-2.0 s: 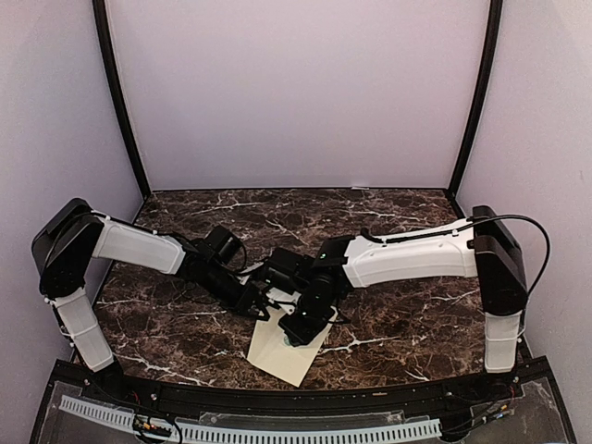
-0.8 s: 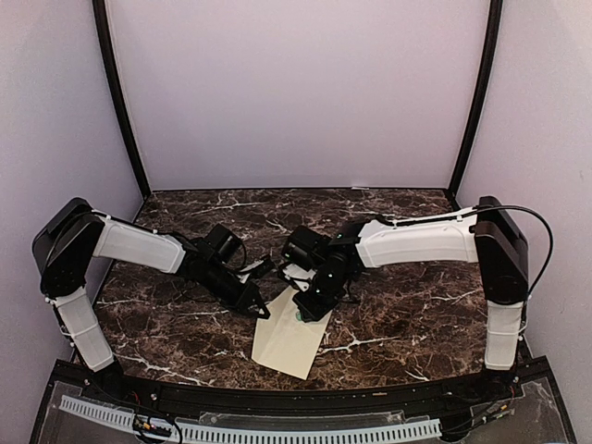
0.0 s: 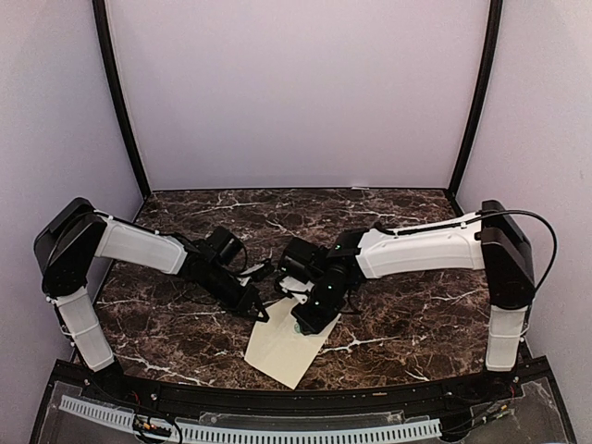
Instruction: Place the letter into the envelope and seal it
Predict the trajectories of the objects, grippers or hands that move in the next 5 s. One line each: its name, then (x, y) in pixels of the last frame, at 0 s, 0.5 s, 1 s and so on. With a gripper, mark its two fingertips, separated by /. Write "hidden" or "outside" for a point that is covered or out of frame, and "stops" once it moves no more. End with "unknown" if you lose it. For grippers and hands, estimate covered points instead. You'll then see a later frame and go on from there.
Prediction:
green and white glue stick: (302, 325) (295, 339) (298, 336) (303, 326) (307, 314) (308, 316) (305, 327) (298, 337) (294, 343) (299, 333) (304, 324)
robot's right gripper: (305, 333)/(311, 328) (299, 348)/(304, 343) (302, 345)/(308, 340) (309, 332)/(314, 328) (315, 318)/(321, 314) (313, 323)/(319, 318) (309, 335)/(314, 330) (302, 348)/(307, 342) (296, 354)/(301, 349) (301, 344)/(306, 340) (308, 328)/(314, 324)

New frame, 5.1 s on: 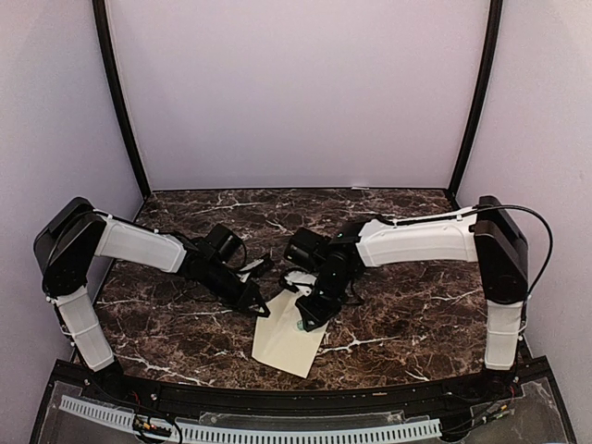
green and white glue stick: (304, 322) (308, 310) (312, 276) (317, 222) (311, 195) (296, 196) (290, 197) (287, 198) (281, 208) (275, 237) (282, 246)
robot's left gripper: (267, 315)/(268, 315) (268, 314)/(268, 314) (262, 308)/(269, 310) (232, 216)/(245, 217) (266, 201)/(269, 199) (286, 187)/(286, 187) (287, 187)/(288, 186) (290, 184)/(291, 184) (281, 194)/(283, 193) (281, 230)/(281, 232) (286, 242)/(286, 244)
robot's right gripper: (309, 327)/(314, 323) (311, 321)/(316, 316) (313, 280)/(319, 277) (315, 238)/(320, 237) (306, 197)/(308, 195) (291, 202)/(294, 200) (283, 205)/(285, 203) (283, 206)/(288, 201) (297, 218)/(306, 208) (286, 259)/(295, 250) (275, 267)/(280, 263)

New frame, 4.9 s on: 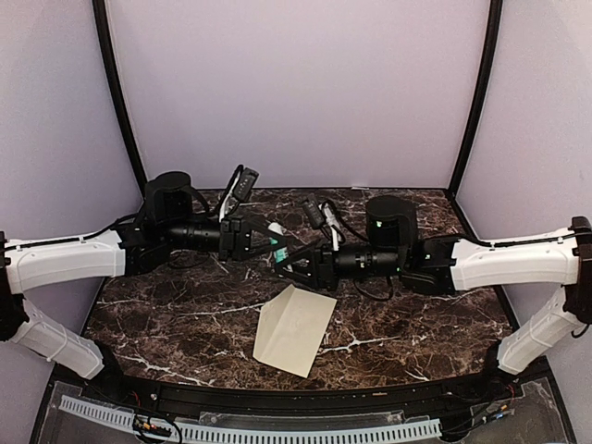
green and white glue stick: (278, 246) (308, 246) (334, 257) (349, 283) (349, 287) (349, 288) (349, 288) hidden hidden hidden hidden
robot's left gripper: (285, 241)/(285, 243) (289, 246)/(291, 252) (259, 267)/(272, 272) (246, 279)/(262, 279) (245, 284)/(261, 283) (245, 291)/(262, 289) (245, 300)/(257, 297) (246, 303)/(252, 301) (251, 315)/(254, 314) (273, 314)/(275, 314) (286, 325)/(288, 325)
robot's right gripper: (276, 268)/(280, 263) (279, 263)/(283, 261) (337, 267)/(342, 266) (348, 289)/(354, 287) (347, 291)/(357, 287) (343, 291)/(358, 286) (340, 269)/(352, 266) (317, 317)/(324, 316) (311, 325)/(317, 325) stops

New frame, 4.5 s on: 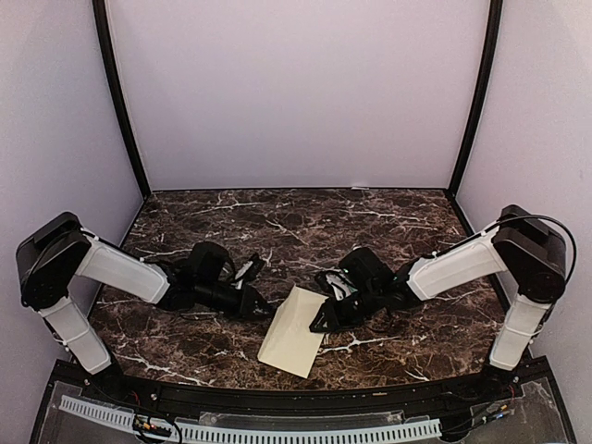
robot's left gripper: (273, 314)/(275, 314) (286, 325)/(288, 325) (290, 332)/(291, 332) (289, 332)/(290, 332) (288, 332)/(289, 332) (277, 354)/(279, 354) (280, 358)/(282, 359) (286, 340)/(287, 340) (286, 334)/(287, 334) stops
robot's right gripper: (311, 329)/(317, 328) (311, 328)/(316, 328) (311, 327)/(316, 327) (298, 311)/(299, 311) (296, 324)/(296, 324) (293, 324)/(293, 324) (293, 324)/(293, 324) (293, 324)/(293, 324) (294, 324)/(294, 324) (294, 333)/(294, 333) (291, 335)/(291, 335)

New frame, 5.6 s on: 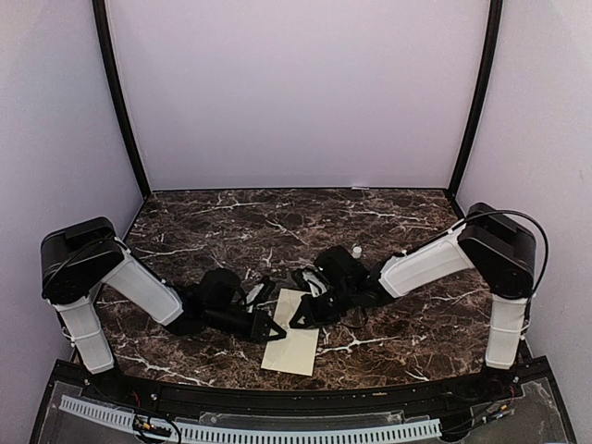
robot's right gripper: (293, 324)/(293, 324) (291, 313)/(291, 313) (290, 312)/(290, 312) (291, 325)/(291, 325) (288, 334)/(288, 334) (290, 317)/(290, 317) (289, 313)/(289, 313) (290, 330)/(290, 330) (289, 334)/(289, 334) (294, 328)/(294, 328) (297, 326)/(297, 326)

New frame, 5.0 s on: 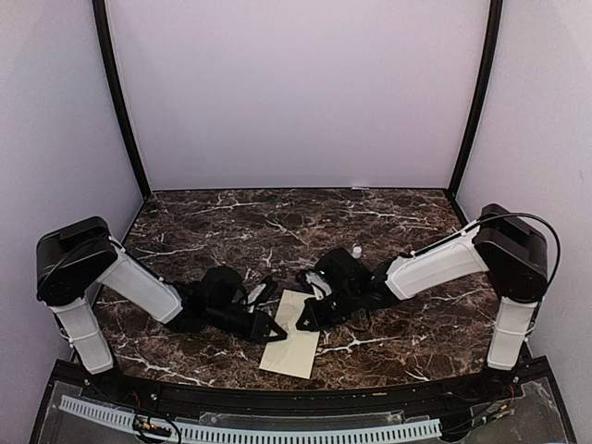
green and white glue stick: hidden (349, 288) (349, 288) (349, 288) (347, 285) (334, 265) (304, 236) (301, 237) (298, 239) (294, 239) (291, 238)
robot's left gripper: (283, 334)/(285, 335) (250, 232)/(266, 234) (187, 212)/(208, 211) (183, 207)/(204, 207) (185, 208)/(205, 207) (198, 216)/(211, 214) (264, 213)/(263, 218) (300, 223)/(295, 239) (302, 228)/(299, 237) (302, 223)/(300, 229) (300, 222)/(299, 225)
robot's right gripper: (298, 325)/(298, 325) (317, 255)/(334, 255) (350, 286)/(366, 281) (345, 289)/(356, 284) (343, 288)/(349, 286) (330, 266)/(335, 264) (298, 238)/(299, 235) (295, 244)/(294, 240) (293, 245)/(291, 241) (292, 242)/(290, 237) (290, 248)/(288, 244)

